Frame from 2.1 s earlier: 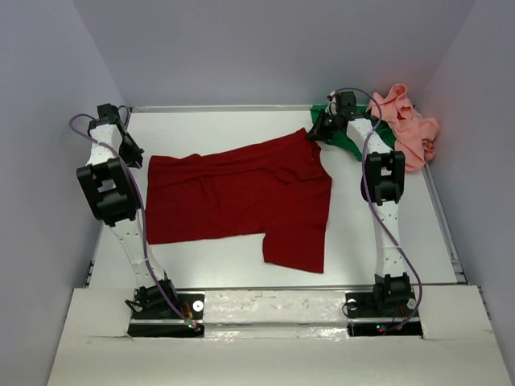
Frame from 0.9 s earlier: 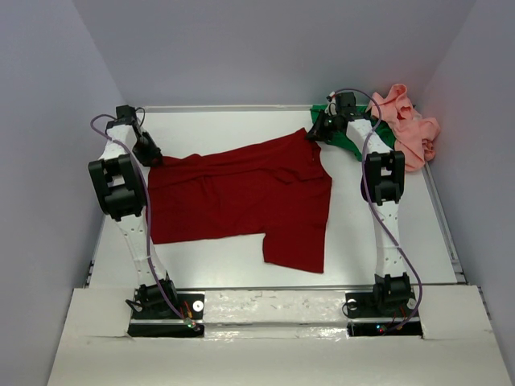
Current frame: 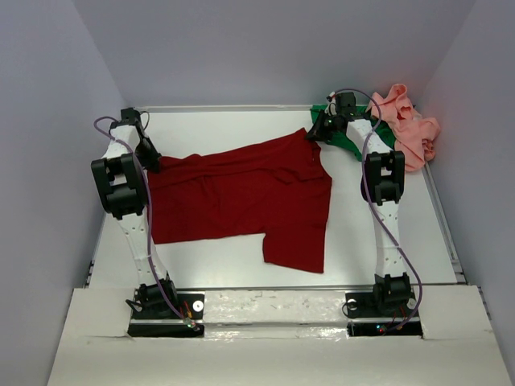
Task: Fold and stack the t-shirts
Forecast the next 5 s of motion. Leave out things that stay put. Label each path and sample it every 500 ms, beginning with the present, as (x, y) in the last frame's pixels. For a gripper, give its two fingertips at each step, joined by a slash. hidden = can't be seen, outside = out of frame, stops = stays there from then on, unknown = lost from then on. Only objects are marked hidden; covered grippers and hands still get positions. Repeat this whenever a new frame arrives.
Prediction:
left gripper: (158, 172)/(160, 170) (151, 162)/(154, 160) (149, 163)/(161, 155) (151, 163)/(166, 155) (158, 165)/(171, 158) (160, 168)/(172, 161) (164, 166)/(167, 165) (164, 166)/(167, 164) (160, 160)/(163, 158) (158, 154)/(161, 153) (159, 151)/(161, 149)
right gripper: (305, 137)/(307, 139) (305, 137)/(307, 139) (305, 137)/(307, 139) (305, 138)/(307, 140) (305, 138)/(307, 140) (305, 138)/(307, 141) (305, 138)/(307, 141) (306, 138)/(308, 141) (308, 135)/(310, 137) (311, 128)/(314, 130) (314, 123)/(317, 125)

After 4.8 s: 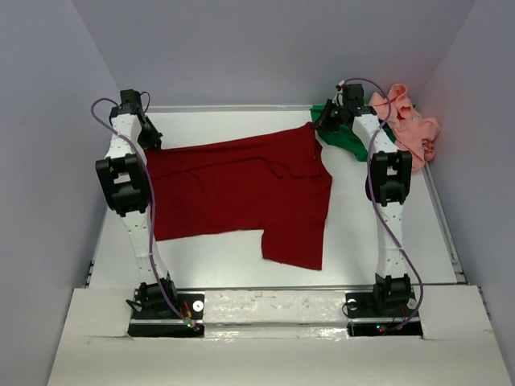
left gripper: (158, 150)/(160, 148) (160, 152)/(163, 150) (159, 152)/(162, 150) (151, 157)/(159, 149) (144, 172)/(153, 166) (149, 170)/(156, 162) (153, 175)/(161, 168) (153, 173)/(162, 167) (153, 170)/(161, 164) (152, 169)/(160, 162) (157, 170)/(166, 163)
right gripper: (312, 125)/(315, 128) (317, 119)/(319, 121) (316, 125)/(325, 133) (319, 128)/(330, 134) (315, 148)/(326, 155) (313, 134)/(323, 142) (311, 123)/(321, 130) stops

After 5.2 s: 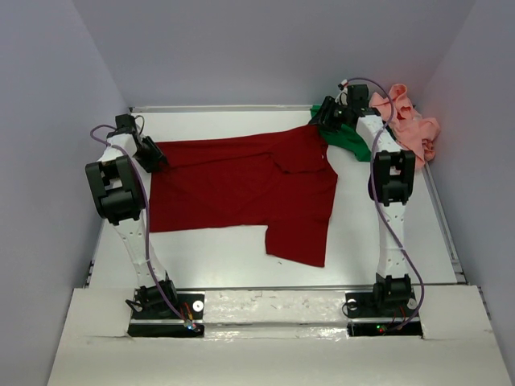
left gripper: (159, 170)/(168, 164) (160, 171)/(167, 166) (160, 170)/(163, 168) (160, 170)/(163, 169) (160, 169)/(163, 167) (160, 169)/(163, 167) (157, 166)/(159, 165) (153, 163)/(155, 161) (152, 163)/(154, 162) stops
right gripper: (308, 123)/(319, 130) (309, 124)/(320, 130) (311, 124)/(321, 129) (315, 123)/(323, 128) (315, 124)/(322, 128) (315, 127)/(319, 129) (316, 129)/(318, 131) (316, 130)/(319, 132) stops

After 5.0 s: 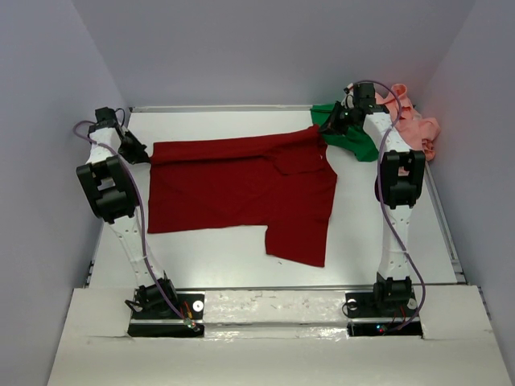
left gripper: (149, 162)/(150, 161) (150, 163)/(151, 162) (150, 163)/(151, 162) (150, 164)/(151, 162) (167, 157)/(173, 155) (185, 150)/(195, 147) (204, 143)/(218, 139) (218, 146)/(231, 142) (231, 149)/(243, 147) (232, 151)/(242, 149) (232, 153)/(240, 151)
right gripper: (319, 131)/(321, 133) (320, 141)/(322, 143) (321, 145)/(323, 147) (320, 153)/(322, 155) (307, 155)/(314, 156) (295, 157)/(305, 157) (282, 158)/(296, 158) (280, 165)/(294, 165) (279, 172)/(292, 172) (281, 172)/(290, 171) (283, 170)/(288, 170)

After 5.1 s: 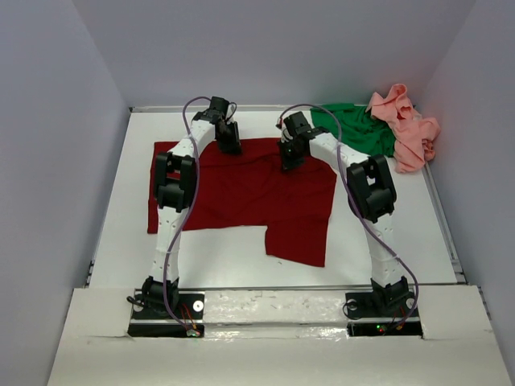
red t-shirt: (248, 189) (247, 190) (247, 190) (243, 189) (233, 184) stops
left gripper: (232, 154)/(240, 152) (232, 154)/(240, 152) (232, 154)/(241, 153) (226, 153)/(235, 152) (212, 151)/(222, 149) stops
right gripper: (283, 170)/(287, 170) (283, 176)/(288, 176) (282, 182)/(289, 182) (290, 178)/(300, 179) (312, 164)/(322, 170) (305, 161)/(315, 167) (299, 160)/(309, 165) (296, 159)/(303, 163) (297, 162)/(300, 164) (299, 163)/(302, 165) (302, 163)/(305, 164)

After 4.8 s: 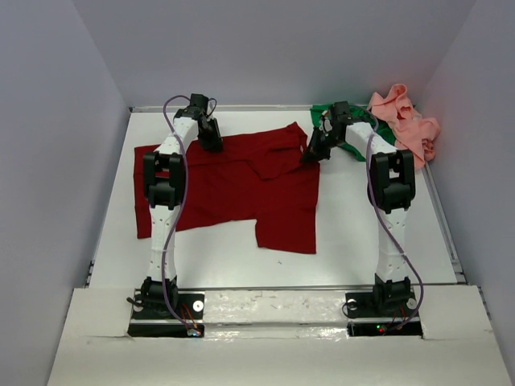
left gripper: (212, 151)/(222, 149) (212, 151)/(222, 149) (212, 151)/(222, 149) (212, 151)/(222, 149) (210, 154)/(221, 151) (213, 159)/(223, 156) (223, 166)/(234, 165) (226, 172)/(236, 170) stops
right gripper: (301, 161)/(303, 162) (304, 165)/(307, 166) (304, 165)/(310, 168) (302, 165)/(316, 171) (297, 149)/(311, 155) (293, 132)/(304, 137) (290, 123)/(301, 130) (287, 124)/(298, 130) (285, 126)/(296, 132) (283, 124)/(292, 130) (282, 126)/(286, 128)

